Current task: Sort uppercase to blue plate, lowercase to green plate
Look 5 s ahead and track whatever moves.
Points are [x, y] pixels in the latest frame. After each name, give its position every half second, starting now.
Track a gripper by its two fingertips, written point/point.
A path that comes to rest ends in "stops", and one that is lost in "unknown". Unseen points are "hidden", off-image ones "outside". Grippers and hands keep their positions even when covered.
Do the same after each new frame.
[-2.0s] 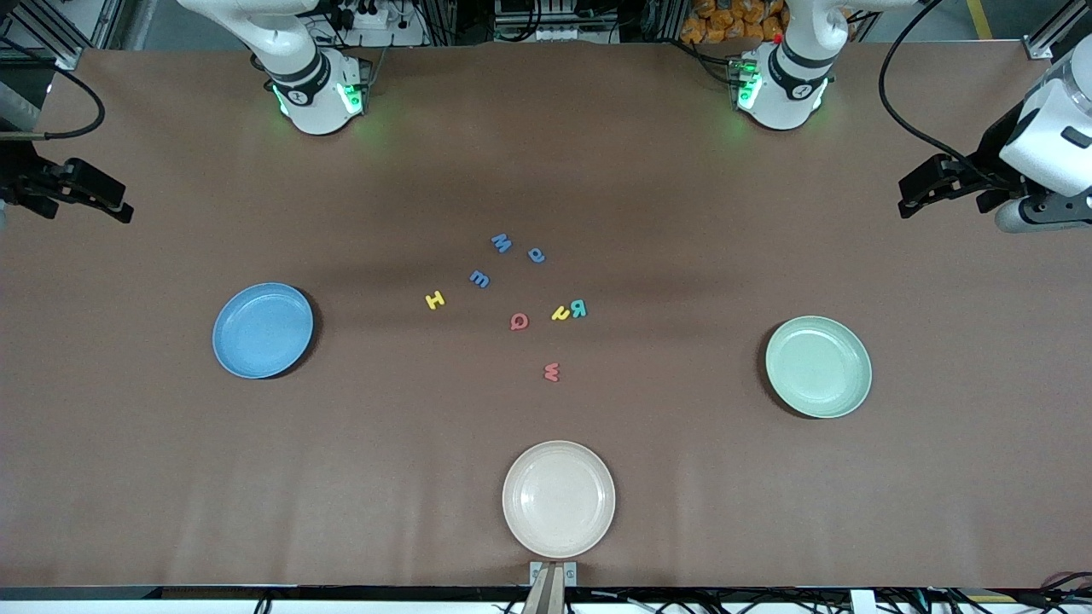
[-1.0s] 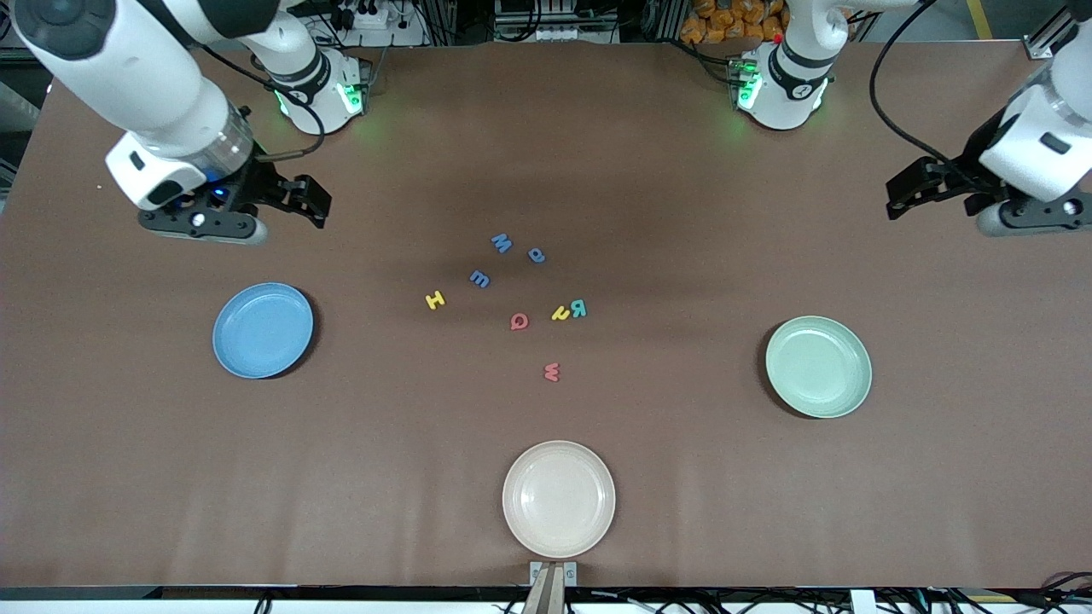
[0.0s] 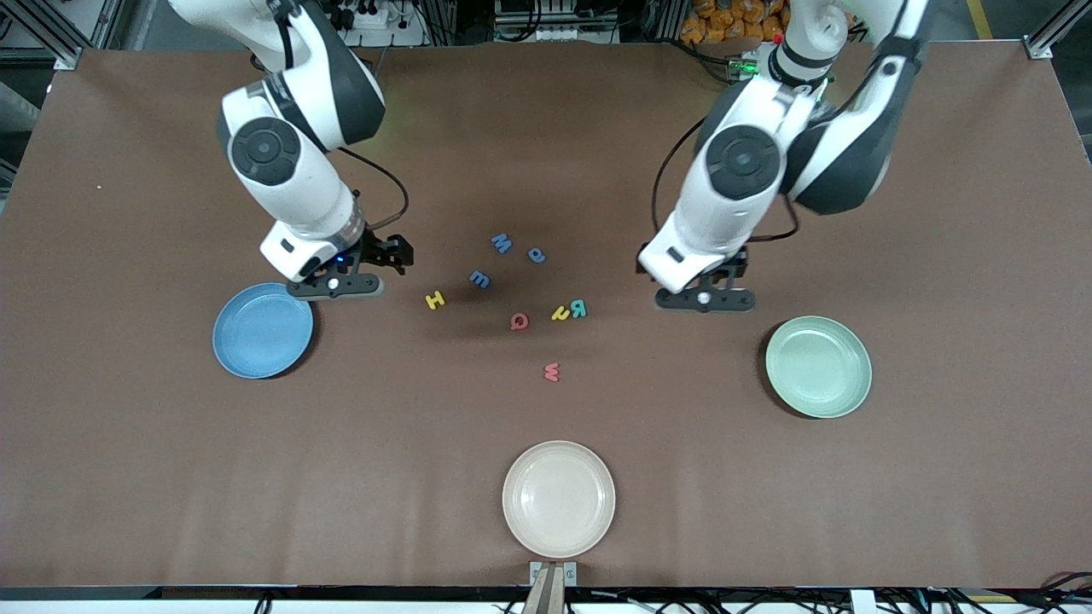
robot's left gripper: [652, 278]/[709, 279] [606, 303]/[657, 306] [591, 310]/[636, 322] [592, 309]/[628, 337] [569, 304]/[602, 333] [552, 305]/[583, 333] [545, 306]/[572, 331] [544, 309]/[570, 332] [546, 310]/[567, 330] stops
robot's right gripper: [350, 274]/[402, 271] [392, 281]/[439, 270] [394, 300]/[436, 284] [407, 305]/[445, 290] [415, 303]/[448, 292] [416, 305]/[448, 294] [421, 307]/[443, 299] [426, 306]/[440, 301] [416, 306]/[431, 301] [386, 312]/[402, 307] [308, 321]/[323, 312]

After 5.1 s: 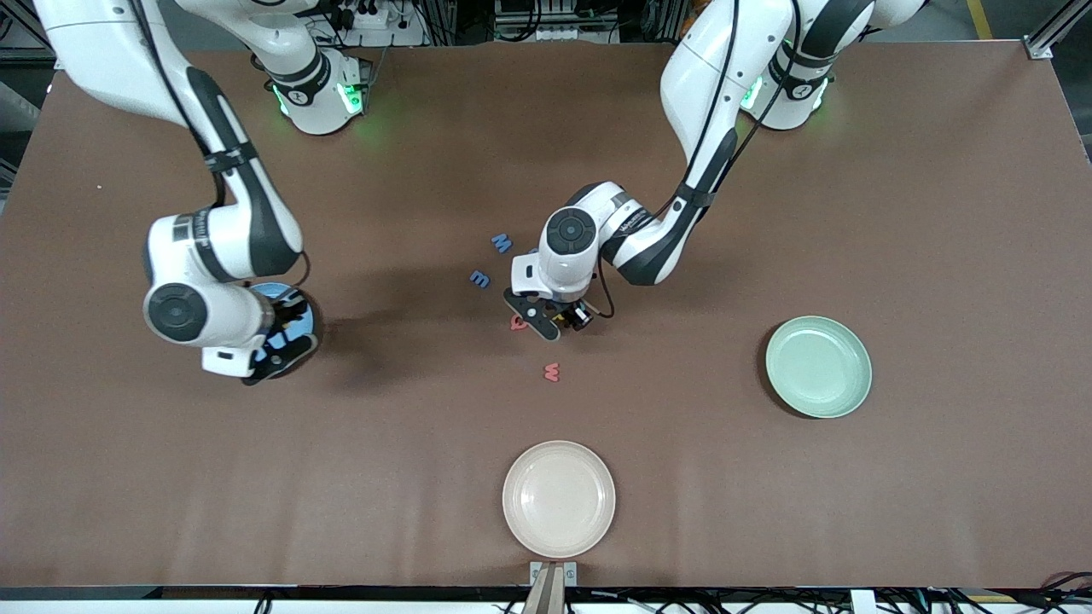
yellow lowercase letter: hidden hidden [585, 329] hidden hidden hidden hidden [800, 365] stops
robot's left gripper: [548, 307]/[566, 323] [555, 311]/[566, 320] [561, 315]/[571, 322] [658, 339]/[671, 344] [766, 361]/[781, 363] [797, 365]/[811, 368] [793, 361]/[825, 369] [742, 357]/[789, 373] [643, 365]/[687, 388] [566, 364]/[613, 374] [543, 382]/[590, 384]
robot's right gripper: [285, 325]/[300, 315] [253, 333]/[266, 323] [248, 331]/[260, 321] [246, 328]/[266, 311] [250, 323]/[277, 306] [309, 314]/[339, 302] [374, 296]/[408, 294] [419, 273]/[451, 278] [439, 244]/[469, 253] [462, 230]/[489, 242] [470, 231]/[495, 245]

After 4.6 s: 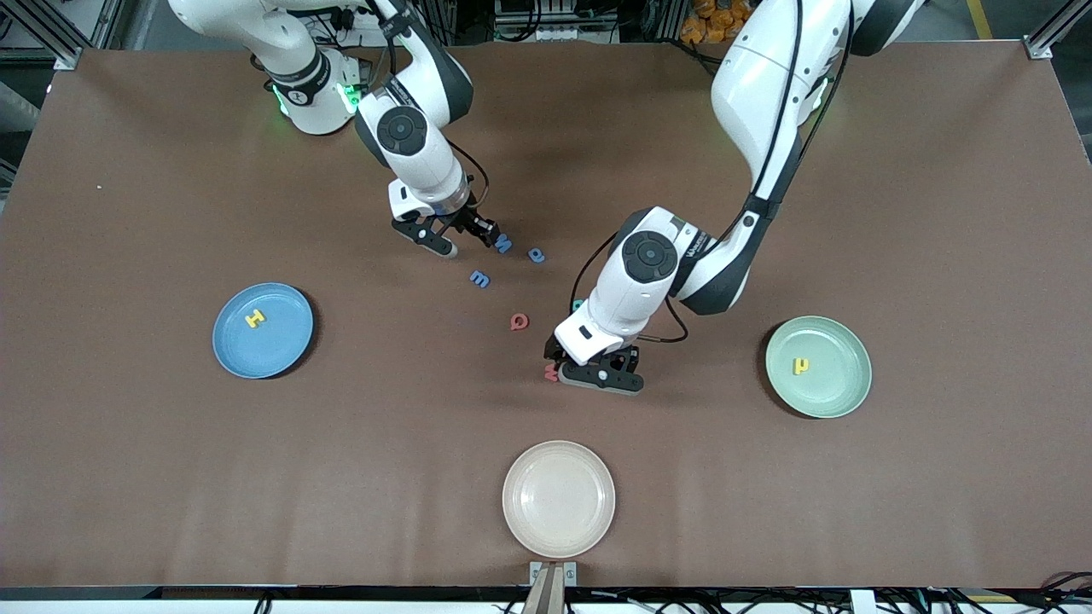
robot's left gripper: [557, 368]/[604, 377] [535, 383]/[581, 383] [532, 384]/[572, 382] [543, 383]/[575, 389] [547, 382]/[576, 388] [543, 378]/[572, 384] [538, 377]/[567, 382] [536, 375]/[562, 380] stops
robot's right gripper: [463, 230]/[489, 243] [471, 232]/[494, 247] [477, 241]/[498, 257] [479, 241]/[499, 260] [490, 236]/[509, 255] [494, 239]/[509, 253] [496, 240]/[508, 252] [467, 247]/[483, 257] [417, 252]/[436, 259] [329, 275]/[351, 276] [265, 302]/[287, 298]

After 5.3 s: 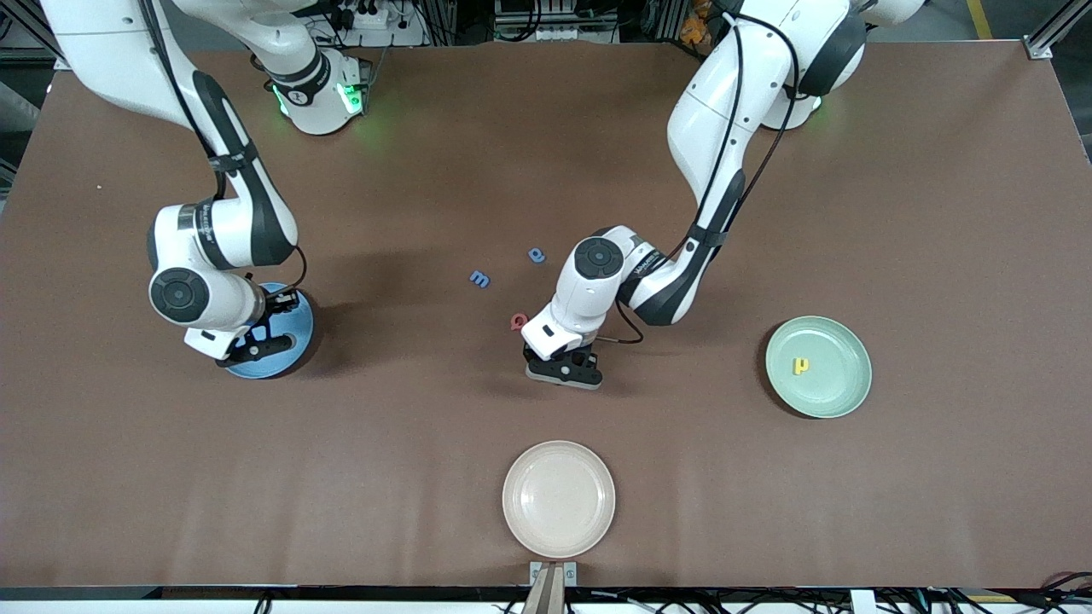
robot's left gripper: [542, 378]/[557, 381] [543, 378]/[556, 381] [543, 378]/[556, 381] [566, 389]/[580, 391] [625, 381]/[639, 383] [726, 365]/[739, 370] [791, 350]/[804, 356] [813, 352]/[827, 357] [808, 351]/[835, 361] [806, 358]/[855, 374] [808, 356]/[860, 371]
robot's right gripper: [266, 313]/[286, 307] [262, 313]/[282, 306] [268, 308]/[288, 301] [258, 310]/[289, 300] [270, 301]/[303, 295] [364, 284]/[397, 287] [446, 277]/[475, 290] [487, 279]/[520, 299] [499, 302]/[529, 322] [506, 312]/[533, 331] [508, 315]/[529, 330]

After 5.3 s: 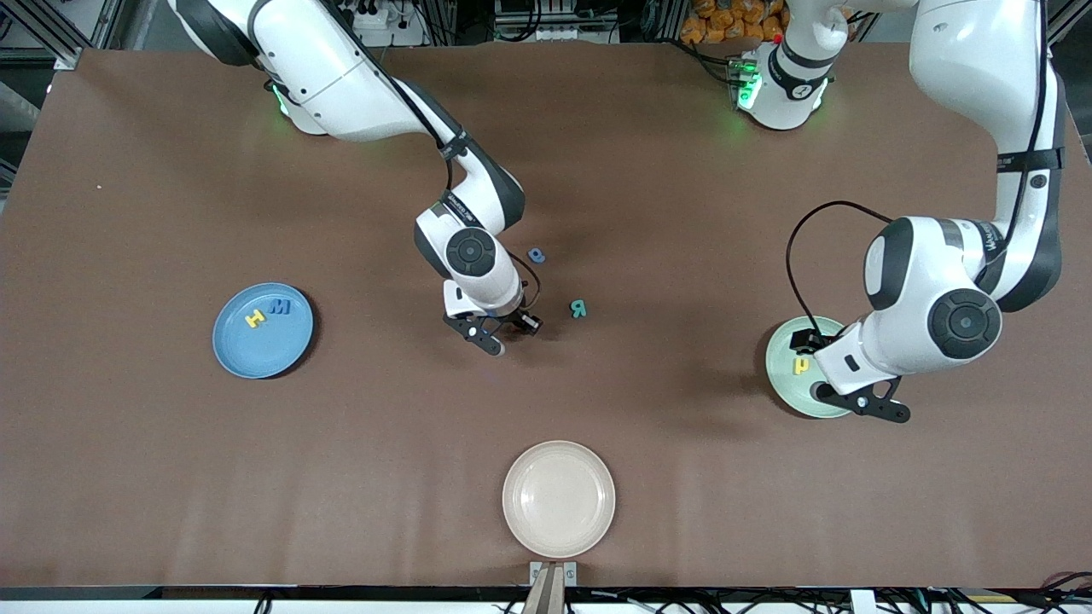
robot's left gripper: [801, 351]/[854, 365] [775, 344]/[828, 356] [707, 328]/[760, 328] [654, 307]/[705, 303] [582, 293]/[632, 288] [502, 297]/[545, 280] [472, 311]/[504, 284] [468, 309]/[495, 280] [468, 292]/[493, 261] stops
robot's right gripper: [508, 316]/[528, 329] [508, 316]/[525, 327] [510, 318]/[523, 327] [476, 323]/[491, 330] [406, 327]/[424, 330] [307, 339]/[326, 335] [262, 339]/[279, 332] [258, 342]/[278, 332] [255, 340]/[288, 324] [282, 317]/[317, 309] [292, 312]/[327, 305]

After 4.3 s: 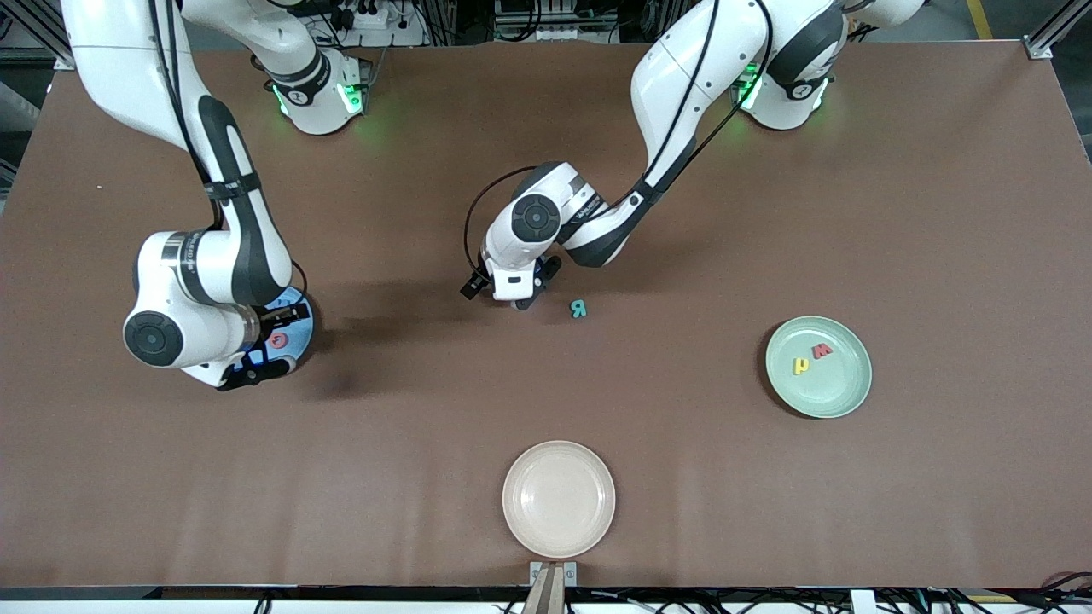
blue lowercase m: hidden hidden [479, 278] [479, 278] hidden hidden [650, 324] hidden hidden hidden hidden
robot's left gripper: [470, 288]/[495, 258] [467, 296]/[491, 266] [467, 293]/[489, 266] [471, 287]/[485, 270] [474, 283]/[481, 274] [508, 302]/[515, 293] [586, 315]/[596, 307] [717, 345]/[731, 342] [804, 363]/[818, 364] [799, 359]/[819, 361] [794, 360]/[845, 364]
robot's right gripper: [267, 323]/[303, 313] [292, 312]/[327, 305] [290, 311]/[325, 304] [288, 309]/[323, 302] [288, 309]/[323, 302] [287, 308]/[323, 301] [286, 307]/[321, 300] [281, 305]/[317, 298] [286, 306]/[323, 300] [346, 293]/[385, 294] [433, 284]/[470, 292]

